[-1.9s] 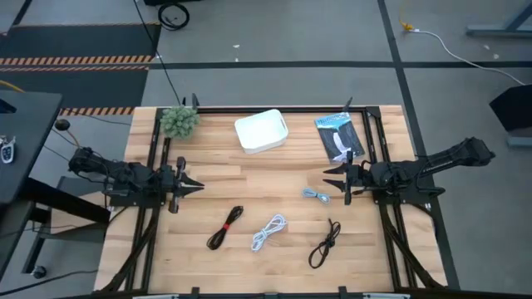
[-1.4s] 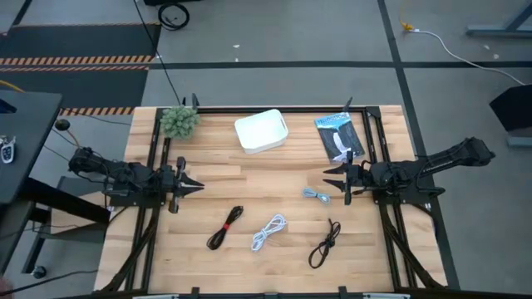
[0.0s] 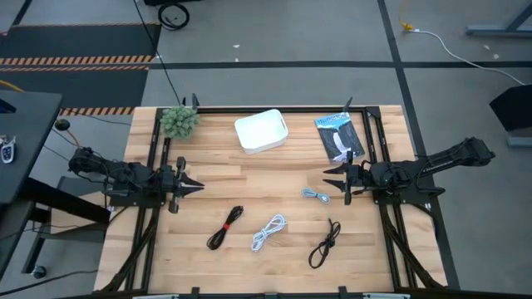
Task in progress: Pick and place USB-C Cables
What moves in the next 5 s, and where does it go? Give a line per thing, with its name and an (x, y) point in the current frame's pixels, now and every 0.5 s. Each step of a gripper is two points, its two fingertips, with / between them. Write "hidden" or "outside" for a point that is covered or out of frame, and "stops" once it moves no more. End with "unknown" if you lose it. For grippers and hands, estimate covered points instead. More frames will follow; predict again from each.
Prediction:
robot's right gripper: (322, 179)/(323, 172) (322, 179)/(323, 172) (322, 179)/(323, 172) (322, 179)/(323, 172) (323, 173)/(324, 167) (320, 169)/(321, 163) (311, 188)/(313, 182) (312, 198)/(314, 187) (317, 200)/(319, 191) (317, 195)/(317, 193) (287, 163)/(288, 161)

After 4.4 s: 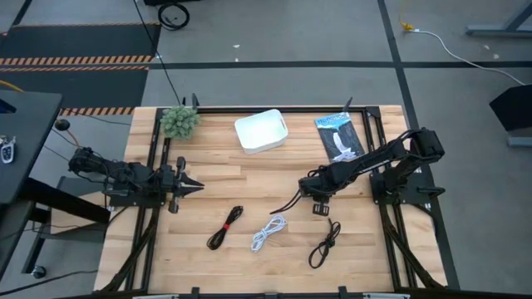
white coiled cable: (269, 232) (269, 232) (269, 232) (269, 232) (269, 232) (269, 232) (269, 232) (269, 232) (269, 232) (266, 223) (260, 184)
robot's right gripper: (317, 197)/(318, 194) (296, 171)/(296, 169) (269, 141)/(268, 139) (255, 131)/(254, 129) (260, 139)/(258, 132) (251, 174)/(249, 165) (260, 214)/(258, 205) (267, 238)/(261, 223) (270, 237)/(265, 226) (266, 226)/(266, 225) (261, 181)/(260, 180)

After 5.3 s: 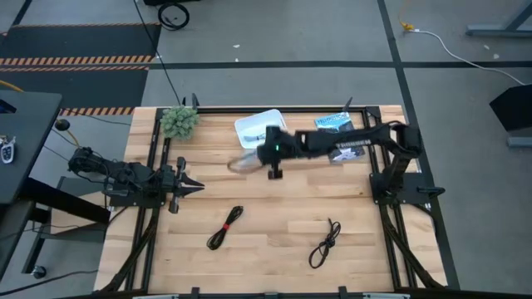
white coiled cable: (257, 157) (260, 127) (259, 133) stops
black knotted cable: (325, 243) (325, 243) (325, 243) (325, 243) (325, 243) (325, 243) (325, 243) (325, 243) (325, 243) (324, 243) (316, 237)
robot's right gripper: (259, 154)/(259, 153) (261, 130)/(261, 129) (261, 137)/(261, 133) (264, 139)/(265, 131) (250, 172)/(249, 163) (245, 209)/(241, 199) (294, 236)/(289, 225) (327, 243)/(322, 231) (336, 250)/(329, 234) (337, 247)/(327, 234) (331, 241)/(326, 235)

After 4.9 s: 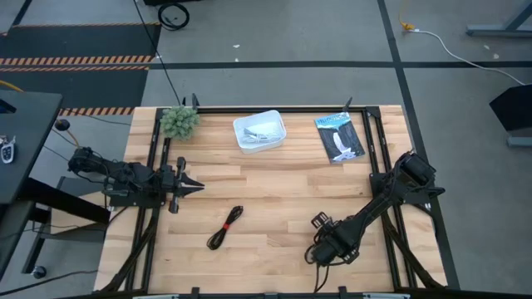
black knotted cable: (322, 242) (293, 220) (267, 173) (249, 137) (254, 124) (262, 126) (262, 126) (261, 126) (269, 130) stops
robot's right gripper: (333, 242)/(327, 235) (298, 213)/(296, 209) (272, 170)/(271, 166) (251, 135)/(251, 130) (256, 125)/(257, 121) (267, 130)/(268, 123) (263, 127)/(263, 117) (249, 120)/(250, 114) (253, 116)/(253, 116) (242, 139)/(242, 137) (257, 148)/(257, 146)

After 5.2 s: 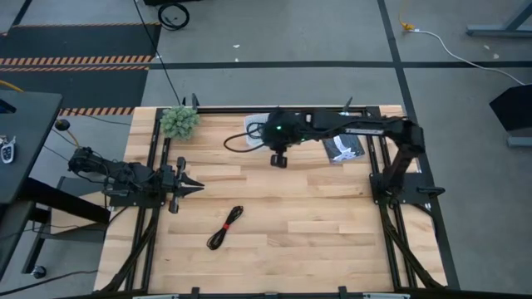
robot's left gripper: (204, 186)/(203, 188) (204, 186)/(203, 188) (204, 186)/(203, 188) (204, 186)/(203, 188) (204, 186)/(203, 188) (203, 184)/(203, 186) (203, 182)/(203, 184) (209, 192)/(208, 194) (215, 211)/(214, 213) (217, 224)/(218, 226) (223, 227)/(229, 236)
robot's right gripper: (265, 146)/(266, 144) (287, 147)/(287, 145) (307, 149)/(308, 147) (321, 163)/(321, 161) (324, 175)/(324, 173) (327, 183)/(327, 181) stops

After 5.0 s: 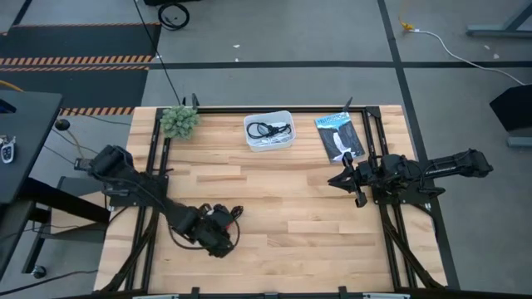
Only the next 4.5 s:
black cable with red strap: (225, 228) (225, 228) (225, 228) (235, 207) (245, 187) (253, 168) (260, 149) (268, 130) stops
robot's left gripper: (223, 227)/(229, 236) (221, 220)/(230, 229) (221, 221)/(227, 228) (223, 224)/(224, 226) (239, 192)/(239, 195) (256, 155)/(256, 158) (273, 129)/(274, 132) (267, 128)/(268, 131) (270, 119)/(272, 130) (256, 141)/(256, 150)

